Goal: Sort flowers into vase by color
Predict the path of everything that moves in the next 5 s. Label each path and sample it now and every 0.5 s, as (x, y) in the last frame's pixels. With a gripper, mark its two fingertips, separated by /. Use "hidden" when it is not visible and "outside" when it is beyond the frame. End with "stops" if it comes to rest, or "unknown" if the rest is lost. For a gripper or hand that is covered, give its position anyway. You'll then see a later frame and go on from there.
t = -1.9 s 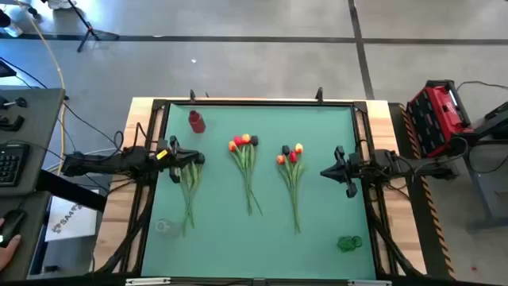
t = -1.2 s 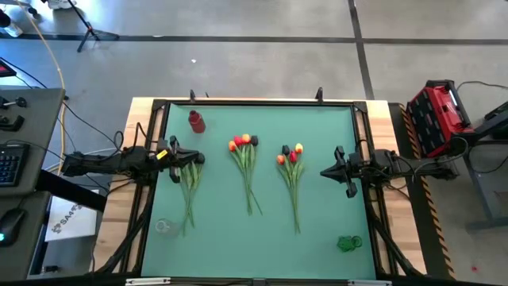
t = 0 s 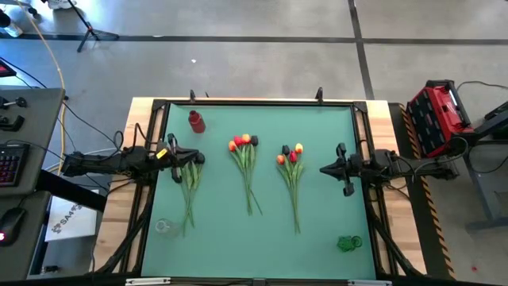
yellow tulip: (298, 173) (298, 173) (298, 173) (298, 173) (298, 173) (298, 173) (298, 173) (299, 172) (306, 168) (302, 163) (307, 157)
robot's left gripper: (199, 151)/(199, 151) (193, 138)/(193, 138) (189, 128)/(189, 130) (202, 123)/(203, 125) (216, 137)/(217, 139) (214, 148)/(217, 151) (212, 150)/(215, 153) (213, 152)/(216, 155) (213, 152)/(217, 156) (214, 153)/(217, 156) (218, 152)/(221, 156)
robot's right gripper: (319, 170)/(319, 170) (333, 134)/(333, 134) (326, 125)/(326, 125) (334, 111)/(334, 111) (315, 135)/(315, 135) (302, 150)/(307, 150) (299, 156)/(304, 156) (297, 159)/(302, 159) (299, 154)/(300, 154) (297, 145)/(297, 145) (303, 140)/(303, 140)

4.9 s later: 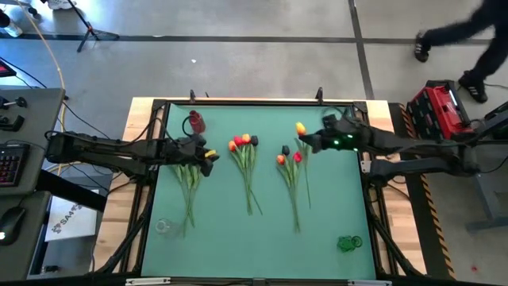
yellow tulip: (304, 154) (321, 167) (356, 168) (357, 207) (364, 228) (364, 232) (364, 237) (361, 240) (357, 243) stops
robot's left gripper: (216, 153)/(219, 157) (223, 152)/(225, 154) (243, 152)/(245, 156) (251, 153)/(254, 158) (252, 154)/(255, 158) (252, 155)/(255, 159) (252, 159)/(255, 162) (251, 163)/(254, 167) (250, 164)/(253, 168) (239, 166)/(243, 168) (235, 153)/(240, 153)
robot's right gripper: (300, 138)/(300, 138) (318, 155)/(318, 155) (350, 170)/(350, 170) (354, 210)/(354, 210) (362, 231)/(362, 231) (359, 237)/(359, 237) (364, 242)/(363, 239) (382, 251)/(373, 240) (407, 257)/(393, 248) (382, 216)/(372, 204) (343, 158)/(343, 150)

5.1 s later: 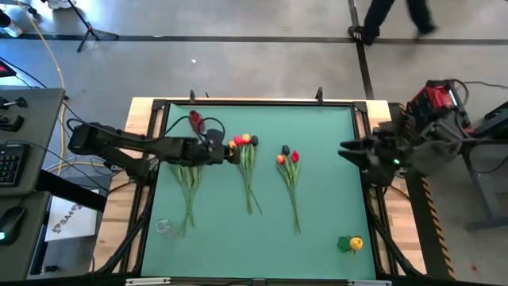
orange tulip: (288, 182) (288, 182) (288, 182) (288, 182) (289, 183) (289, 184) (289, 184) (289, 184) (287, 178) (283, 163) (298, 162)
robot's left gripper: (235, 149)/(239, 150) (234, 144)/(239, 145) (219, 135)/(223, 138) (212, 141)/(216, 144) (213, 157)/(217, 160) stops
robot's right gripper: (336, 151)/(338, 145) (300, 145)/(307, 140) (272, 153)/(279, 149) (271, 159)/(278, 155) (282, 160)/(289, 156) (283, 170)/(290, 165) (285, 188)/(292, 183) (288, 194)/(294, 190) (288, 194)/(291, 193) (284, 178)/(284, 178) (303, 150)/(303, 150)

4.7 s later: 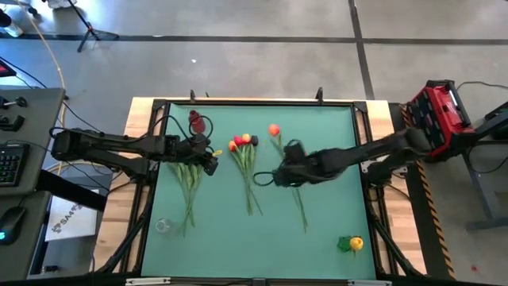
yellow tulip: (355, 245) (355, 245) (355, 245) (355, 245) (358, 247) (361, 248) (365, 252) (366, 255) stops
orange tulip: (282, 156) (308, 166) (335, 176) (354, 187) (343, 202) (332, 216) (329, 221) stops
robot's left gripper: (213, 156)/(217, 159) (223, 156)/(226, 158) (229, 152)/(231, 153) (229, 157)/(231, 157) (230, 155)/(231, 156) (229, 157)/(230, 158) (227, 159)/(228, 159) (227, 158)/(228, 159) (227, 156)/(229, 157) (230, 158)/(231, 159) (227, 162)/(229, 163)
robot's right gripper: (286, 164)/(286, 164) (316, 152)/(316, 152) (341, 169)/(341, 169) (361, 210)/(361, 210) (359, 229)/(359, 229) (359, 231)/(359, 229) (355, 222)/(355, 222) (351, 189)/(352, 185) (336, 177)/(337, 171) (318, 195)/(319, 189) (316, 216)/(315, 208)

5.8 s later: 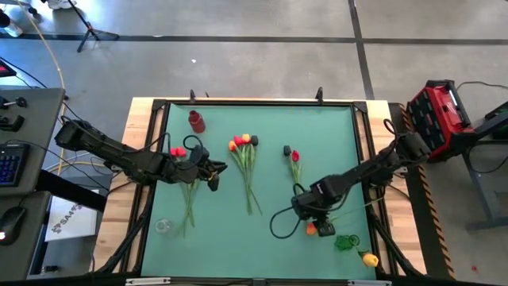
orange tulip: (331, 220) (333, 219) (327, 216) (312, 193) (319, 177) (343, 176) (362, 180) (369, 169) (363, 165) (364, 174) (372, 198)
robot's left gripper: (225, 165)/(227, 166) (225, 167)/(226, 168) (225, 166)/(226, 167) (225, 166)/(226, 168) (225, 166)/(226, 168) (224, 169)/(226, 170) (230, 174)/(231, 175) (233, 179)/(234, 180) (238, 170)/(239, 172) stops
robot's right gripper: (316, 228)/(314, 219) (325, 228)/(323, 223) (317, 222)/(317, 222) (287, 189)/(287, 189) (328, 143)/(328, 143) (348, 164)/(348, 164) (359, 185)/(359, 185) (361, 163)/(361, 163) (355, 159)/(355, 159) (358, 172)/(358, 172) (367, 196)/(367, 196)

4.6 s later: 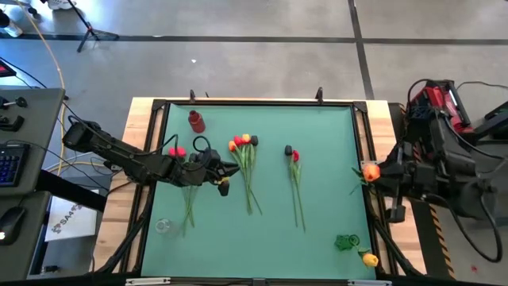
orange tulip: (367, 176) (373, 203) (376, 226) (372, 227) (368, 228) (364, 226) (366, 224) (360, 229) (353, 234) stops
robot's left gripper: (238, 166)/(239, 168) (238, 167)/(239, 169) (238, 167)/(239, 169) (238, 166)/(239, 168) (238, 166)/(239, 168) (238, 166)/(239, 168) (238, 166)/(239, 168) (238, 165)/(239, 167) (237, 161)/(239, 163) (237, 161)/(239, 163) (225, 157)/(227, 158)
robot's right gripper: (361, 173)/(361, 173) (368, 201)/(368, 201) (371, 223)/(371, 223) (367, 232)/(367, 232) (363, 228)/(363, 228) (359, 223)/(359, 223) (362, 219)/(362, 219) (354, 227)/(354, 227) (357, 237)/(355, 229) (370, 230)/(368, 223) (343, 169)/(344, 166)

